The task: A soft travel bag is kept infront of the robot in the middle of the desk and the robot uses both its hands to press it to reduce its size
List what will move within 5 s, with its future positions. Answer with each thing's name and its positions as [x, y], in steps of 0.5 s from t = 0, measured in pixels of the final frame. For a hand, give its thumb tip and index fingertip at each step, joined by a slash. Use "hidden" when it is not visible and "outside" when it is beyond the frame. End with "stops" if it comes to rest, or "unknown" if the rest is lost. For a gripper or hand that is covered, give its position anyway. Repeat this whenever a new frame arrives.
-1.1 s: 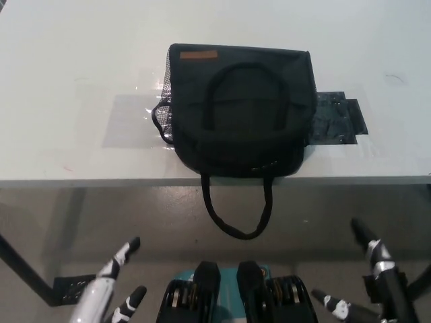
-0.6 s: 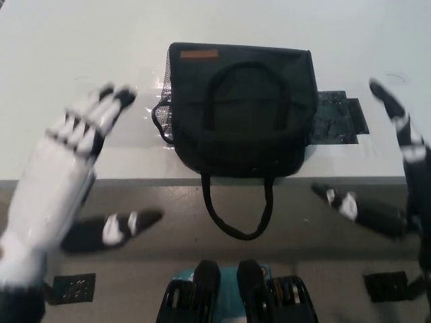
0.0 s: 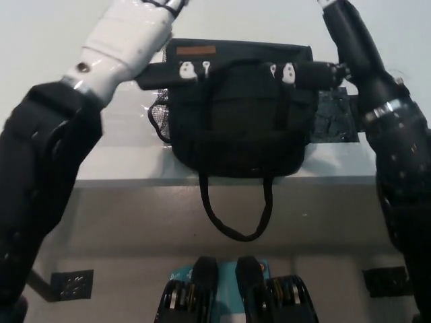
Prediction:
black soft travel bag: [240, 110] [240, 110] [238, 108] [238, 108] [238, 109] [233, 124] [227, 130] [225, 134] [228, 130] [235, 121] [233, 119]
left hand: [230, 69]/[204, 0] [272, 90]/[249, 36] [284, 110]/[260, 63] [282, 114]/[257, 69] [269, 109]/[242, 67] [255, 136]/[224, 103] [244, 146]/[214, 114] [242, 150]/[212, 117] [245, 138]/[217, 103] [253, 93]/[222, 51] [244, 34]/[205, 0]
right hand: [253, 70]/[302, 0] [242, 62]/[284, 0] [244, 65]/[277, 0] [249, 65]/[282, 0] [255, 102]/[282, 35] [248, 127]/[279, 80] [238, 144]/[259, 105] [238, 144]/[247, 118] [245, 131]/[259, 93] [268, 83]/[300, 20] [309, 21]/[366, 0]

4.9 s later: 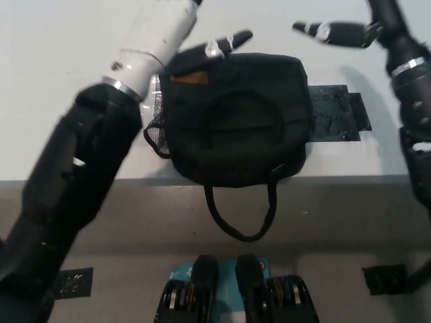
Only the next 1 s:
left hand: [251, 34]/[214, 0] [214, 36]/[170, 0] [148, 269]/[165, 145]
right hand: [293, 26]/[350, 0] [372, 1]/[430, 0] [356, 223]/[427, 98]

